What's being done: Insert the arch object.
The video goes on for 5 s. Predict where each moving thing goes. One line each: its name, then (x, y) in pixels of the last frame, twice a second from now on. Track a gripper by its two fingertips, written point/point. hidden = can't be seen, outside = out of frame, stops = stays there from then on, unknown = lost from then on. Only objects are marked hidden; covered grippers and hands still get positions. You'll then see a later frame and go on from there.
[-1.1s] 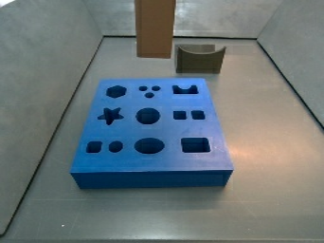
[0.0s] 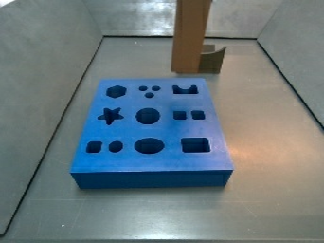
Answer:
brown arch block: (190, 31) (194, 42) (193, 50) (193, 52) (192, 56) (188, 65) (188, 68) (188, 68) (187, 71) (190, 73) (188, 74)
gripper: outside (210, 23)/(188, 22) (207, 32)/(185, 32) (207, 33)/(185, 32) (205, 34)/(183, 33) (200, 50)/(180, 49) (200, 51)/(180, 50) (200, 52)/(180, 50) (199, 55)/(179, 54) (201, 59)/(181, 58) (199, 59)/(180, 58)

